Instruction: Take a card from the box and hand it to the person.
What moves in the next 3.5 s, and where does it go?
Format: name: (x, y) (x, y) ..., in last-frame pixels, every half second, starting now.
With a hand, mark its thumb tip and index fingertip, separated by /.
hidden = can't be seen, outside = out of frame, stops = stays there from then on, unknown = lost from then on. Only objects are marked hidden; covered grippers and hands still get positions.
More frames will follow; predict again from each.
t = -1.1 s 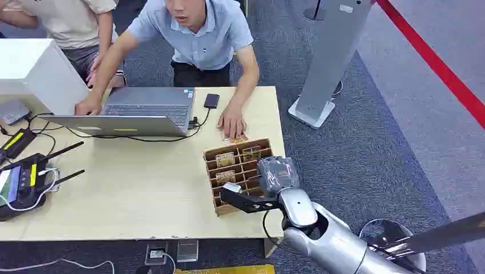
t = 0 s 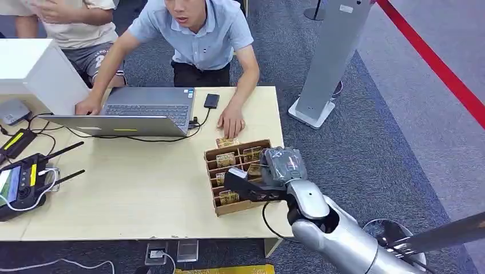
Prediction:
gold patterned card: (256, 170) (245, 146) (245, 131) (258, 124) (265, 119) (261, 121) (239, 127) (241, 139)
five-fingered robot hand: (262, 171)/(263, 161) (258, 151)/(258, 143) (260, 138)/(260, 132) (269, 133)/(269, 127) (275, 131)/(274, 123) (273, 134)/(276, 117) (263, 145)/(285, 96) (250, 160)/(277, 114)
right hand of person in blue shirt: (218, 126)/(226, 138) (219, 127)/(227, 139) (229, 119)/(229, 135) (252, 104)/(238, 127) (260, 108)/(260, 121) (244, 115)/(260, 114) (230, 118)/(236, 124) (227, 126)/(233, 134)
right hand of person in white shirt: (47, 11)/(36, 8) (78, 53)/(72, 58) (90, 65)/(87, 74) (83, 48)/(79, 56) (84, 52)/(82, 61) (86, 58)/(87, 67) (78, 42)/(77, 50) (93, 54)/(94, 64)

